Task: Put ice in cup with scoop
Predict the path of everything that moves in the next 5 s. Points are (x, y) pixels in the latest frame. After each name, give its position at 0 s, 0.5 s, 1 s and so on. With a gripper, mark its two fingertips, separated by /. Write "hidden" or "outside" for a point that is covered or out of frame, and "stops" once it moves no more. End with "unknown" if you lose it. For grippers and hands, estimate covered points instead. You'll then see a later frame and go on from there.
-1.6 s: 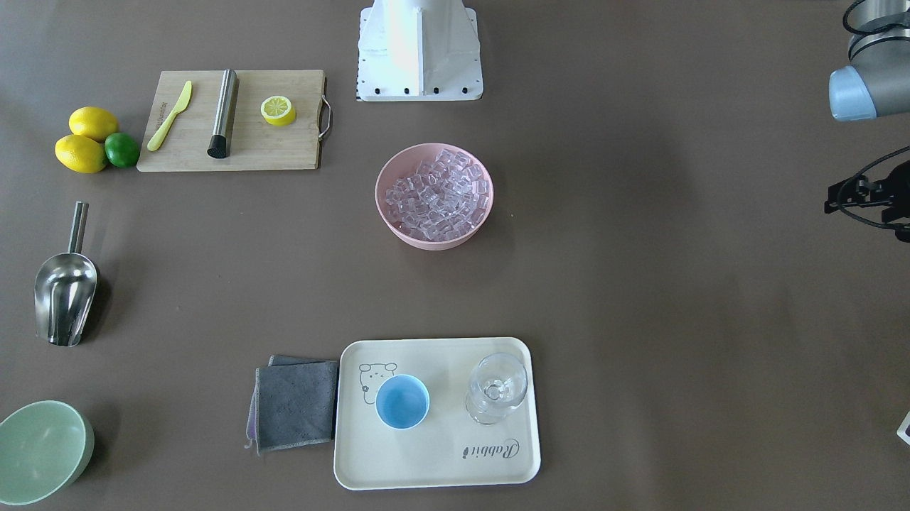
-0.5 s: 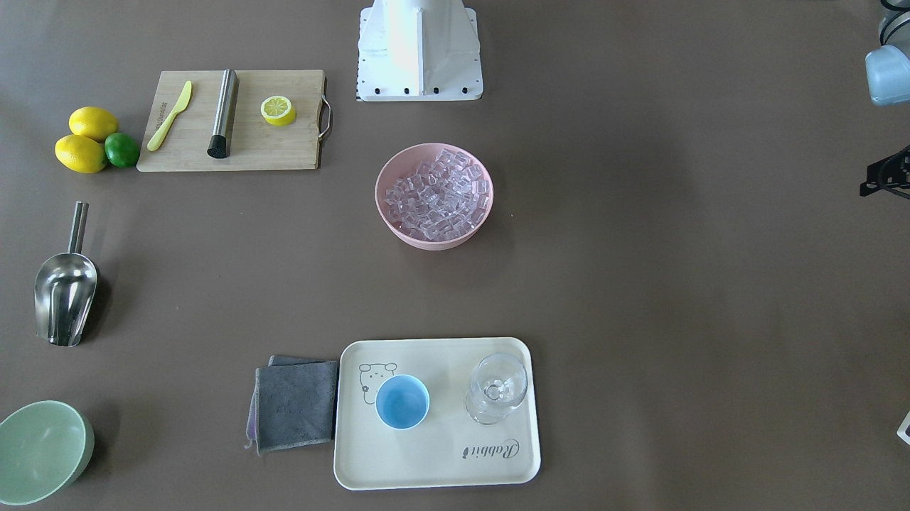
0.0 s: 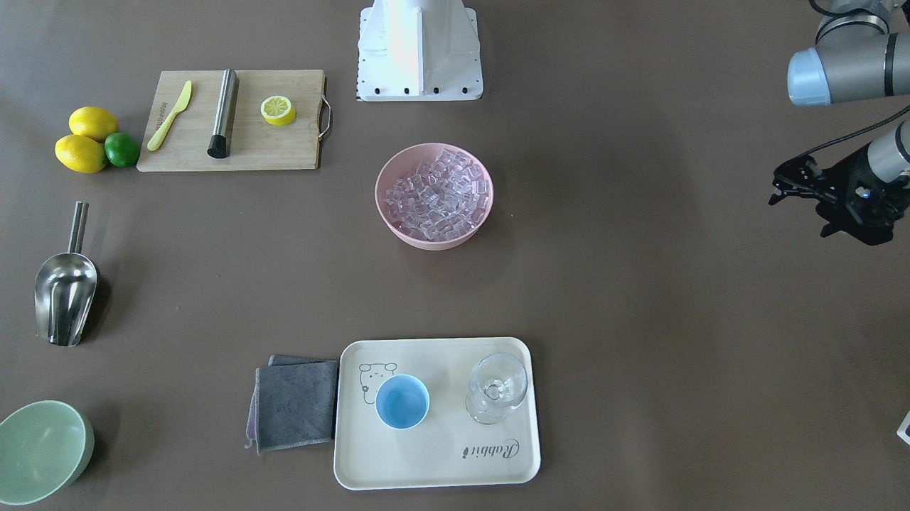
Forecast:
metal ice scoop: (67, 284) (67, 284) (67, 284) (67, 284) (67, 284) (67, 284) (68, 281) (69, 276) (71, 270) (81, 255) (92, 237)
robot's left gripper: (823, 225)/(775, 199) (731, 232)/(696, 195) (636, 225)/(616, 182) (571, 231)/(561, 189) (537, 231)/(529, 191) (510, 222)/(504, 183) (499, 211)/(495, 172) (502, 215)/(497, 176) (497, 218)/(489, 178) stops
robot's right gripper: outside outside outside (36, 229)/outside (88, 236)/(38, 231) (110, 231)/(64, 228) (106, 229)/(67, 226) (91, 227)/(80, 226) (97, 212)/(85, 213) (77, 184)/(63, 187) (60, 169)/(45, 175)

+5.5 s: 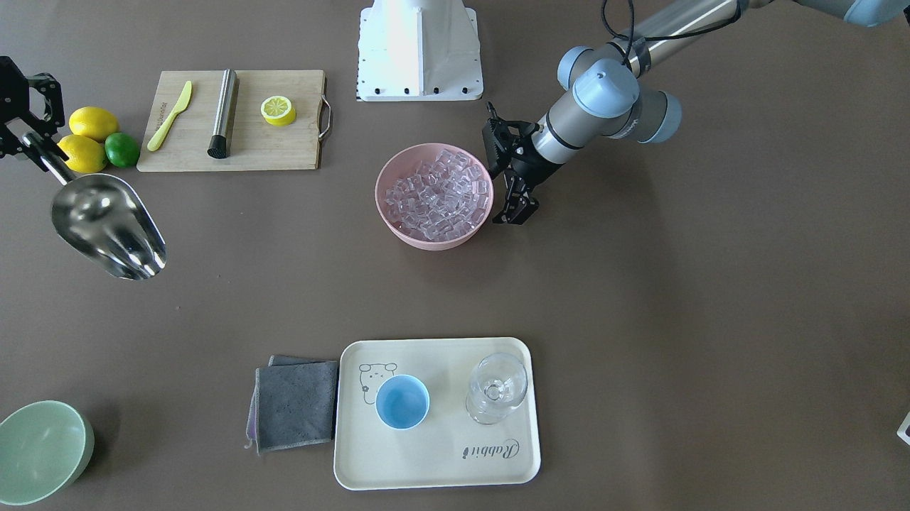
metal ice scoop: (104, 219) (175, 200) (247, 180) (317, 162) (335, 163) (352, 164) (370, 171) (386, 186) (397, 186) (401, 188) (403, 193)
robot's right gripper: (67, 159)/(52, 168) (129, 143)/(116, 153) (191, 145)/(184, 155) (240, 121)/(236, 132) (277, 105)/(275, 117) (295, 111)/(294, 122) (313, 128)/(313, 139) (332, 150)/(332, 161) (343, 151)/(344, 162) (342, 153)/(343, 163) (337, 161)/(337, 171)

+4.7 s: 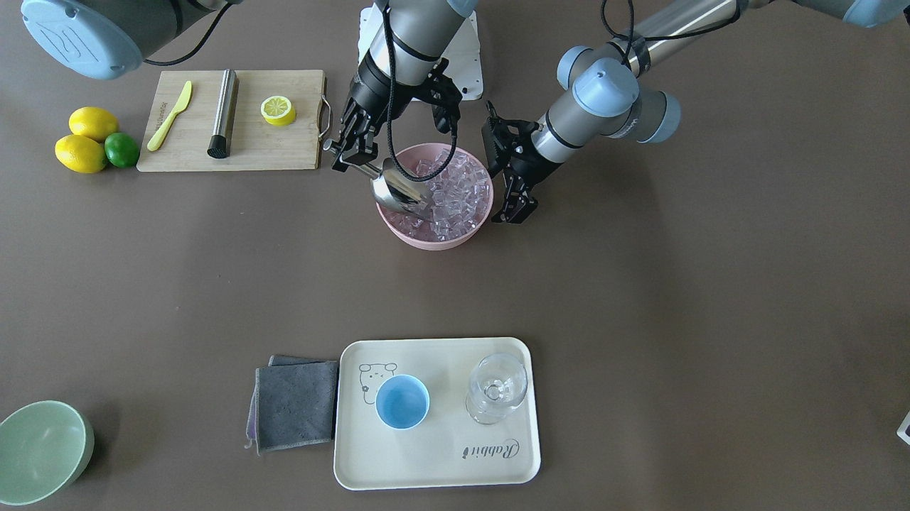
metal ice scoop: (401, 190) (405, 195) (409, 200) (414, 201) (420, 193) (426, 186) (430, 181) (432, 180) (424, 183) (416, 187) (378, 214)
robot's right gripper: (337, 158)/(338, 169) (336, 163)/(337, 173) (347, 175)/(348, 185) (350, 184)/(351, 194) (355, 183)/(356, 192) (353, 182)/(353, 191) (357, 182)/(357, 191) (366, 179)/(365, 188) (359, 182)/(358, 191) (347, 184)/(345, 194) (316, 188)/(311, 199)

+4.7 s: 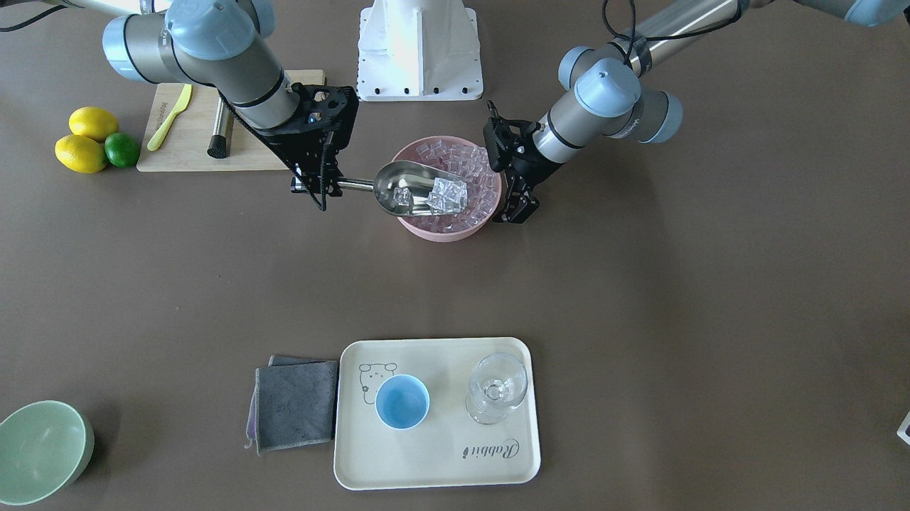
metal ice scoop: (412, 189) (347, 237) (281, 286) (275, 340) (281, 394) (307, 385) (333, 371) (335, 356) (338, 341) (335, 342) (332, 346)
robot's left gripper: (494, 218)/(486, 178) (502, 221)/(494, 180) (519, 220)/(511, 178) (538, 204)/(530, 161) (561, 197)/(550, 152) (633, 211)/(608, 165) (785, 201)/(743, 160) (894, 185)/(849, 157) outside outside outside
robot's right gripper: (341, 184)/(339, 194) (279, 201)/(272, 212) (218, 236)/(207, 247) (190, 300)/(177, 312) (236, 324)/(224, 337) (260, 306)/(249, 318) (265, 303)/(254, 315) (272, 288)/(262, 300) (264, 284)/(254, 297) (258, 288)/(248, 301) (259, 292)/(250, 305)

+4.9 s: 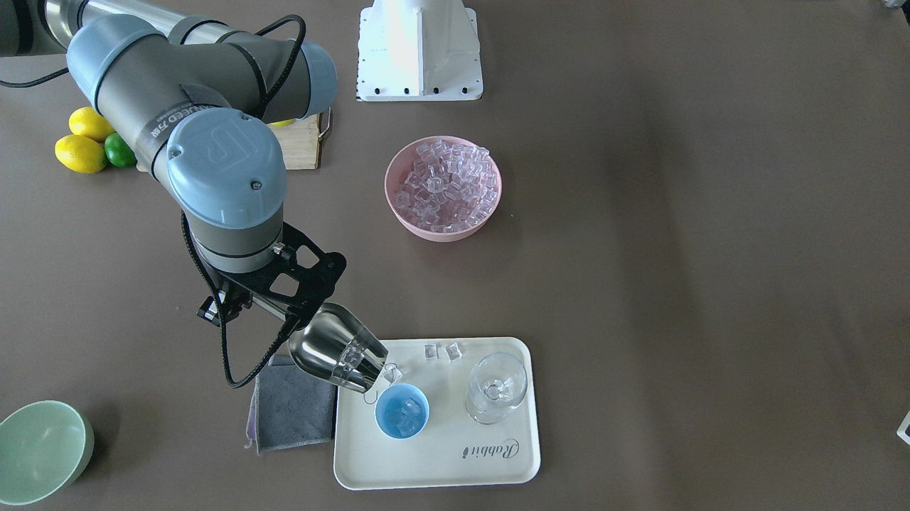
metal ice scoop: (333, 343) (331, 355) (329, 366) (289, 363) (159, 327) (45, 295) (41, 290) (36, 286) (35, 282) (46, 281) (58, 279)
robot's right gripper: (257, 290)/(247, 303) (267, 304)/(257, 318) (265, 319)/(255, 333) (225, 299)/(214, 313) (117, 250)/(100, 260) (41, 202)/(23, 205) outside (21, 208)/(7, 208) (61, 210)/(47, 210) (75, 211)/(62, 212) (82, 215)/(61, 217)

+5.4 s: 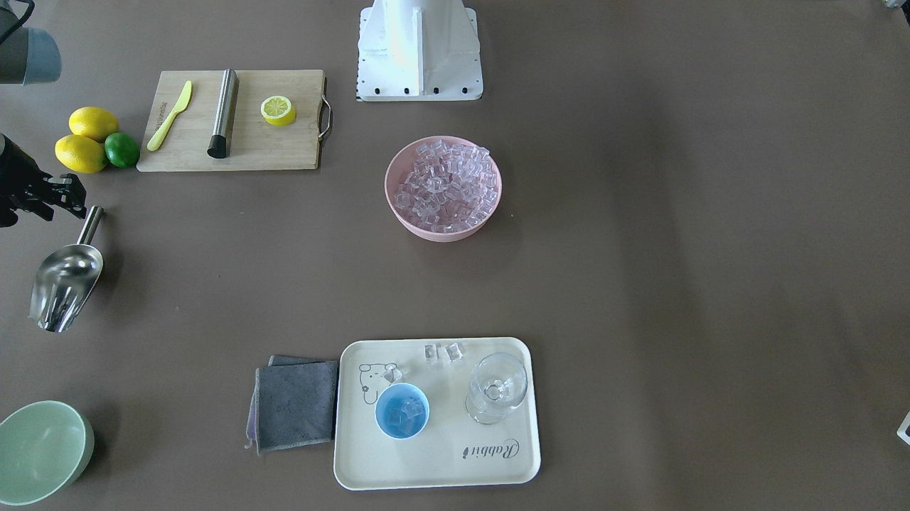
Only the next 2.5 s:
robot's right gripper: (96, 210)/(46, 214) (69, 203)/(13, 206) outside outside outside outside

